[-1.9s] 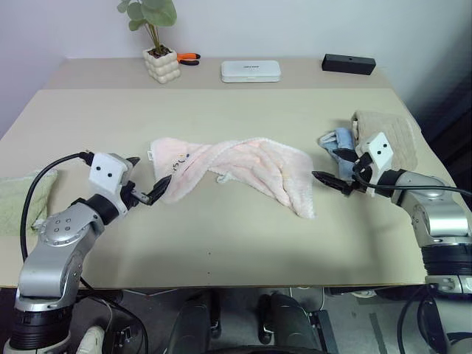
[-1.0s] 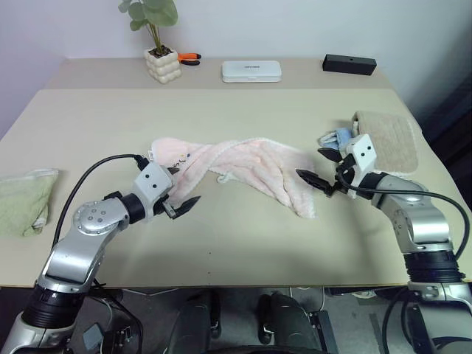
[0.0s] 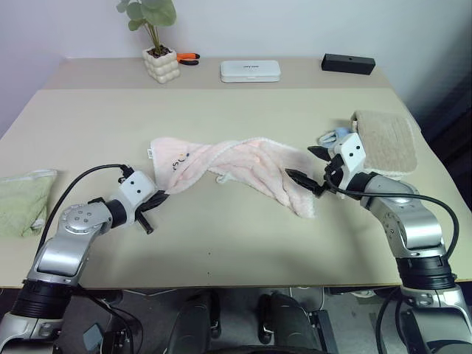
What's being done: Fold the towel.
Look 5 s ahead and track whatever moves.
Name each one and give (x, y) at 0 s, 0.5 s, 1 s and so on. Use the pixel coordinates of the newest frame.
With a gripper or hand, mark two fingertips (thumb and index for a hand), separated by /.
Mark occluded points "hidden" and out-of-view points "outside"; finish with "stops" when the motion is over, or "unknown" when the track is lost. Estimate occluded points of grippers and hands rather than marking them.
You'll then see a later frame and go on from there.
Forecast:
pink towel: (237, 169) (238, 169) (237, 170) (204, 74) (204, 115) (213, 190) (216, 189) (214, 184) stops
left gripper: (166, 192)/(170, 195) (159, 194)/(162, 198) (157, 202)/(161, 206) outside (106, 202)/(110, 205) (102, 220)/(106, 224) (100, 197)/(105, 200) (111, 180)/(115, 183) (93, 167)/(114, 171) (129, 162)/(154, 177) (206, 186)/(223, 212)
right gripper: (307, 148)/(285, 169) (298, 156)/(295, 158) (298, 153)/(296, 155) outside (308, 161)/(305, 167) (315, 178)/(312, 184) (311, 159)/(308, 164) (305, 151)/(303, 157) (321, 141)/(306, 156) (328, 169)/(308, 180) (296, 188)/(293, 187)

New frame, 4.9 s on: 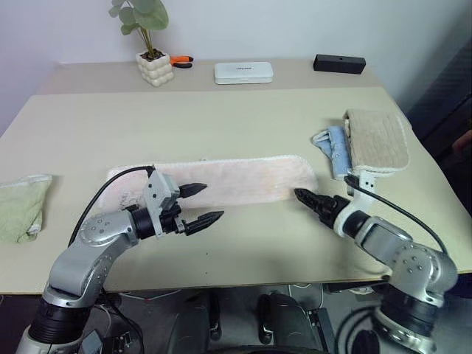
pink towel: (209, 183) (218, 183) (227, 184) (224, 184) (219, 184) (217, 185) (216, 186) (217, 186) (196, 183) (198, 182) (214, 184)
left gripper: (207, 185)/(224, 212) (201, 190)/(219, 215) (195, 194)/(213, 218) (191, 197)/(210, 219) (186, 197)/(207, 218) (175, 201)/(198, 218) (153, 211)/(177, 212) (144, 199)/(155, 195) (120, 179)/(123, 177) (161, 175)/(164, 174) (224, 180)/(230, 184)
right gripper: (296, 190)/(294, 189) (294, 181)/(291, 181) (291, 172)/(288, 174) (263, 179)/(259, 184) (258, 164)/(253, 172) (253, 169)/(250, 173) (238, 160)/(230, 185) (222, 163)/(214, 203) (219, 173)/(214, 212) (238, 169)/(229, 204) (258, 163)/(245, 194)
human hand: (460, 151)/(453, 148) (464, 148)/(458, 145) (468, 145)/(464, 142) (468, 150)/(464, 147) (466, 153)/(460, 150) (454, 157)/(446, 152) (451, 167)/(443, 165) (461, 161)/(455, 159) outside outside outside

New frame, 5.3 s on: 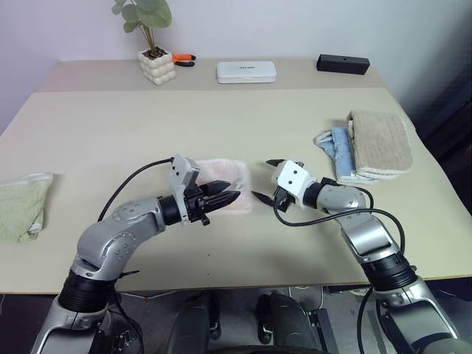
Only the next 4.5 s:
pink towel: (215, 187) (215, 187) (214, 188) (216, 188) (220, 187) (224, 187) (134, 187) (19, 195) (16, 199) (11, 203)
left gripper: (231, 183)/(240, 192) (212, 180)/(222, 188) (201, 184)/(206, 187) (197, 187)/(200, 188) (200, 190)/(203, 189) (203, 192)/(205, 190) (117, 194)/(118, 195) (17, 214)/(15, 218) outside (140, 166)/(173, 182)
right gripper: (265, 161)/(251, 191) (254, 169)/(244, 190) (237, 181)/(233, 190) (232, 184)/(228, 194) (234, 179)/(226, 202) (236, 173)/(224, 211) (236, 173)/(225, 210) (238, 175)/(228, 212) (256, 172)/(244, 204) (300, 159)/(281, 181)
human hand: outside outside (466, 153)/(461, 150) (457, 146)/(452, 143) (432, 127)/(427, 124) (407, 108)/(403, 105) (406, 104)/(401, 101) (408, 105)/(403, 101) (405, 105)/(400, 102) (407, 92)/(403, 91)

